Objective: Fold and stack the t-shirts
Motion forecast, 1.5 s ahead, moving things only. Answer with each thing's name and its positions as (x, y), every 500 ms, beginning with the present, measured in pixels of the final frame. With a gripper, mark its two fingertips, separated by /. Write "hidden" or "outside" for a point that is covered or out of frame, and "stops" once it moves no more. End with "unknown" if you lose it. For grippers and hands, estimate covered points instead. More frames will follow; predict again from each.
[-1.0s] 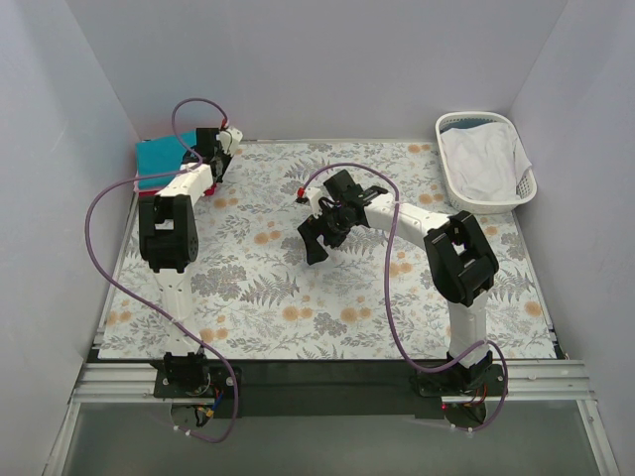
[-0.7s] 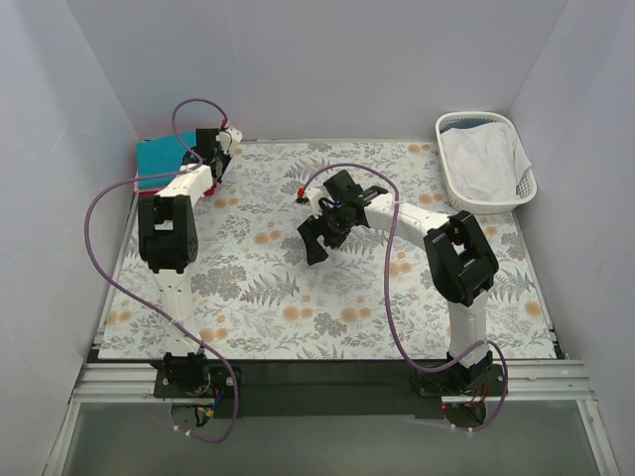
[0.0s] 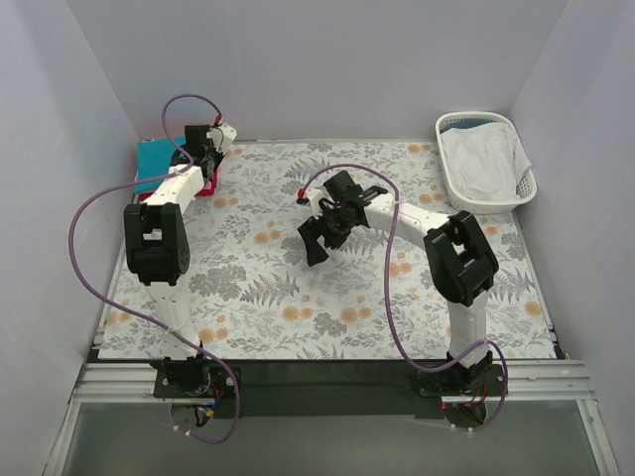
robot's left gripper: (201, 168)/(203, 169) (205, 187)/(207, 188) (183, 128)/(213, 137) (192, 182)/(221, 181)
robot's right gripper: (309, 263)/(325, 247) (309, 263)/(325, 247) (310, 262)/(326, 247) (370, 219)/(391, 209)

